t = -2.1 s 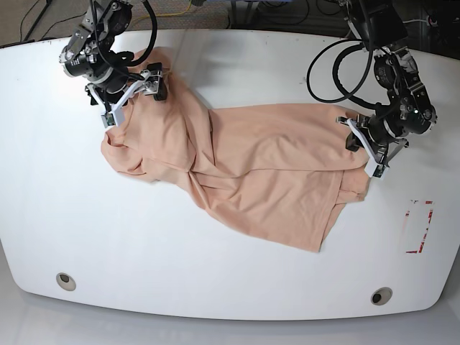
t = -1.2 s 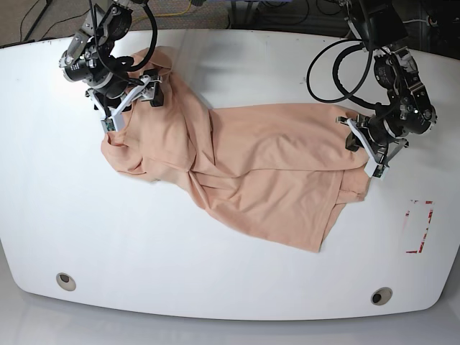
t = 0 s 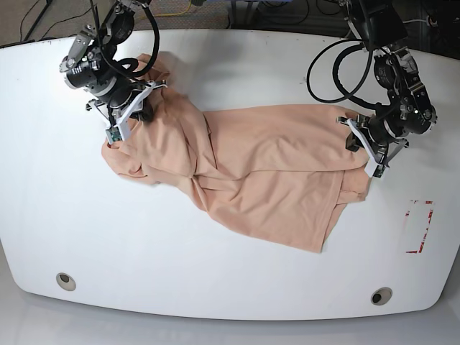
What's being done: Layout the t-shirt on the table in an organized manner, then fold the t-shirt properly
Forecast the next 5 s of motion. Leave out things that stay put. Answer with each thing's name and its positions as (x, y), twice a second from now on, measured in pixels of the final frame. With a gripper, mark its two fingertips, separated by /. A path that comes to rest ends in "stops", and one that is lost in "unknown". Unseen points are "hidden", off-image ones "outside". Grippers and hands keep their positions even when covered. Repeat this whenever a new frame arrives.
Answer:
peach t-shirt: (239, 160) (246, 169) (252, 181) (253, 208) (244, 268) (240, 313) (237, 316) (239, 241) (236, 180) (238, 160) (239, 154)
robot's left gripper: (331, 149)/(330, 149) (345, 170)/(344, 170) (357, 208)/(356, 208) (379, 280)/(378, 279) outside outside outside (376, 268)/(375, 268) (366, 154)/(365, 153) (377, 120)/(376, 120) (387, 118)/(369, 111)
robot's right gripper: (136, 117)/(135, 117) (122, 134)/(121, 134) (106, 166)/(105, 166) (76, 223)/(75, 223) (45, 295)/(44, 295) outside (20, 342)/(19, 342) (78, 218)/(77, 219) (119, 131)/(118, 131) (123, 107)/(122, 107) (143, 98)/(110, 109)

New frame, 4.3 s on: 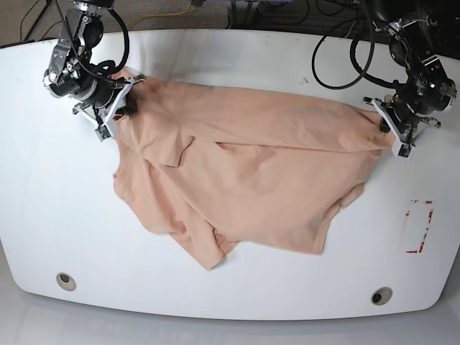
peach t-shirt: (237, 162) (239, 157) (240, 151) (242, 146) (243, 145) (243, 145) (243, 145) (244, 145) (245, 145) (250, 143) (258, 139)
robot's left gripper: (369, 130)/(368, 130) (380, 115)/(374, 113) (390, 127)/(369, 119) (398, 170)/(377, 163) (410, 191)/(388, 185) (410, 190)/(388, 184) (410, 191)/(388, 185) (391, 201)/(371, 197) (366, 217)/(347, 215) (340, 221)/(322, 222) (321, 220)/(305, 223)
robot's right gripper: (122, 114)/(121, 114) (133, 98)/(115, 104) (141, 107)/(104, 122) (121, 162)/(83, 171) (114, 202)/(83, 201) (127, 204)/(100, 198) (158, 205)/(130, 201) (165, 195)/(138, 193) (153, 185)/(151, 185) (154, 174)/(153, 174) (170, 163)/(169, 163)

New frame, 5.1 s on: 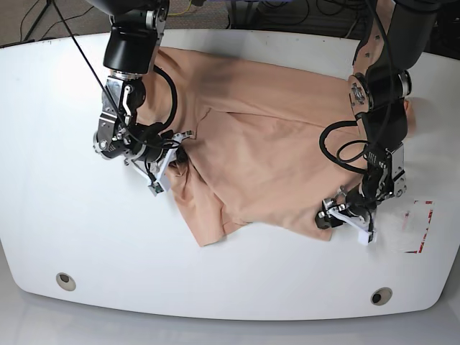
peach t-shirt: (260, 139) (261, 135) (262, 132) (264, 146) (266, 189) (263, 244) (236, 312) (160, 300) (112, 264) (115, 237) (104, 226)
robot's left gripper: (316, 220)/(299, 222) (296, 214)/(291, 214) (308, 212)/(308, 212) (328, 227)/(327, 227) (358, 246)/(357, 246) (381, 330)/(380, 330) outside outside (408, 343)/(408, 343) (394, 309)/(394, 309) (394, 294)/(393, 294)
robot's right gripper: (172, 162)/(170, 163) (171, 162)/(169, 162) (170, 163)/(169, 163) (149, 178)/(147, 179) (129, 211)/(127, 212) (89, 286)/(87, 287) outside outside (24, 295)/(22, 296) (56, 243)/(54, 244) (130, 214)/(128, 215)

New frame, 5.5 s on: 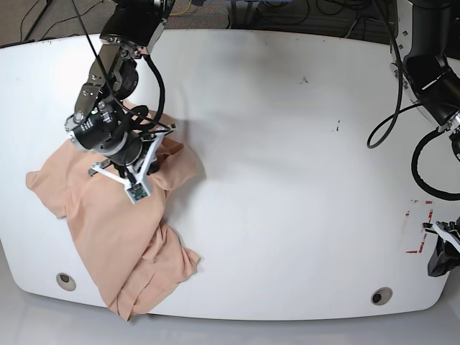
peach t-shirt: (116, 212) (114, 211) (110, 211) (112, 211) (114, 210) (112, 210) (111, 210) (111, 210) (111, 210) (114, 209) (133, 205)
robot's left gripper: (405, 285)/(404, 285) (401, 274)/(401, 274) (394, 264)/(393, 264) (397, 267)/(391, 265) (402, 259)/(390, 255) (403, 256)/(387, 251) (402, 256)/(386, 251) (401, 250)/(385, 245) (401, 247)/(385, 242) stops
robot's right gripper: (135, 170)/(133, 171) (95, 159)/(93, 159) (82, 148)/(52, 151) (89, 171)/(47, 173) (71, 186)/(29, 185) (102, 171)/(61, 176) (108, 184)/(69, 187) (126, 228)/(91, 228) (151, 231)/(120, 228) (155, 225)/(131, 220) (164, 213)/(162, 213)

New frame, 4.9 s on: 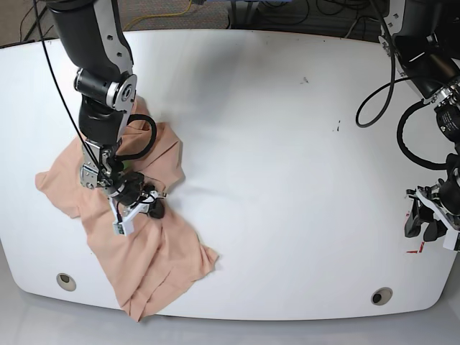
peach t-shirt: (125, 208) (164, 196) (215, 163) (242, 146) stops
robot's left gripper: (401, 247)/(385, 241) (402, 244)/(386, 239) (398, 231)/(383, 225) (394, 207)/(379, 202) (375, 179)/(361, 174) (364, 159)/(352, 155) (346, 151)/(333, 147) (323, 157)/(311, 152) (313, 156)/(312, 156) stops
robot's right gripper: (155, 216)/(154, 215) (190, 186)/(189, 187) (250, 149)/(248, 150) (275, 131)/(267, 141) (275, 144)/(247, 175) (243, 159)/(207, 187) (206, 165)/(167, 185) (185, 158)/(147, 170) (184, 133)/(150, 146) (168, 109)/(136, 122) (187, 99)/(156, 114)

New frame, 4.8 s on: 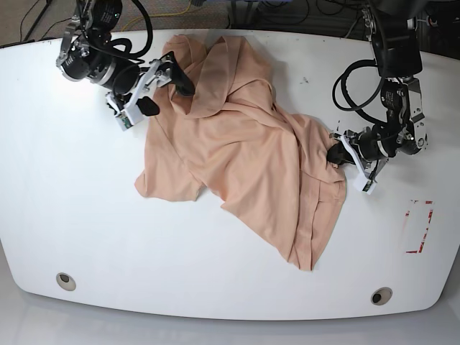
peach t-shirt: (242, 145) (242, 145) (243, 145) (247, 148) (255, 155) (252, 173) (239, 213) (239, 261) (247, 309) (280, 291) (309, 252)
robot's left gripper: (313, 156)/(312, 156) (313, 156)/(312, 156) (319, 158)/(318, 157) (329, 162)/(328, 161) (351, 173)/(350, 172) (374, 202)/(373, 202) (386, 257)/(385, 257) (388, 327)/(387, 326) outside outside (382, 273)/(380, 272)
robot's right gripper: (179, 101)/(147, 116) (183, 106)/(159, 117) (169, 105)/(167, 106) (155, 118)/(155, 119) (139, 136)/(138, 137) (110, 186)/(109, 186) (74, 237)/(73, 237) (40, 303)/(40, 303) outside outside (58, 261)/(58, 261)

